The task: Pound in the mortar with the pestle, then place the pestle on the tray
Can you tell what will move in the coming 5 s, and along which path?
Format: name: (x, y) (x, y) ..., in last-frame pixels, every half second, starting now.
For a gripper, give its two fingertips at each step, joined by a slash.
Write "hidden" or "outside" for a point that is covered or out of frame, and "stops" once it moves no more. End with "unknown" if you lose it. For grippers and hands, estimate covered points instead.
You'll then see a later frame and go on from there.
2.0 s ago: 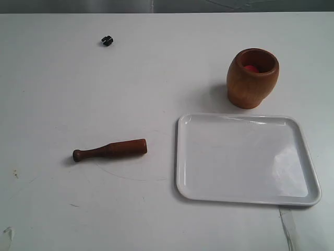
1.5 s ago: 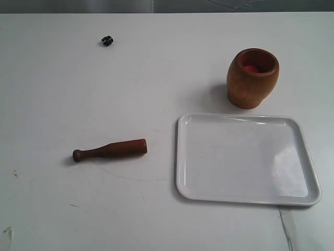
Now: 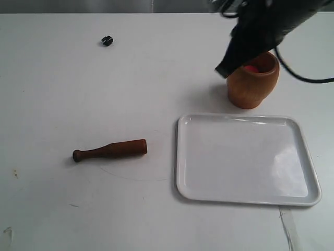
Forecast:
brown wooden pestle: (111, 150) (111, 150) (111, 150) (112, 147) (88, 121) (106, 51) (218, 21) (265, 35) (264, 40) (269, 21) (265, 33)
robot's right gripper: (243, 46)/(243, 46) (115, 125)/(115, 118) (90, 167)/(90, 137) (96, 157)/(97, 140) (80, 134)/(82, 121) (78, 50)/(88, 37) outside (256, 37)/(271, 35) (264, 40)/(279, 40) outside (256, 40)/(269, 39)

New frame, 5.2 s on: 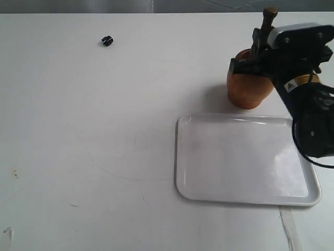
brown wooden pestle: (261, 45) (261, 40) (261, 17) (259, 35) (270, 22) (273, 6) (276, 36) (285, 86) (270, 147) (254, 173) (237, 176)
robot's right gripper: (258, 29)/(272, 27) outside (251, 19)/(265, 17) (263, 9)/(278, 7) outside (251, 32)/(265, 30) outside (265, 71)/(279, 63) (248, 157)/(253, 145) (226, 161)/(227, 148) (221, 174)/(226, 144)

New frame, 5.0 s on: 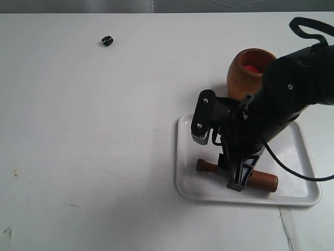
brown wooden pestle: (237, 176) (235, 184) (233, 175) stops
robot's right gripper: (221, 174)/(226, 144) (216, 115)/(230, 78) (274, 10)/outside outside outside outside outside outside (312, 152)/(312, 152) (311, 158)/(311, 158) (330, 150)/(330, 150)

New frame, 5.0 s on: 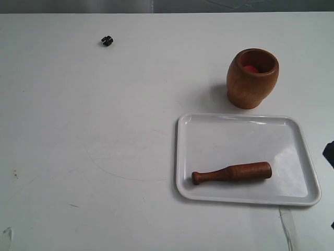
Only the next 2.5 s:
robot's right gripper: (330, 150)/(330, 150) outside outside stops

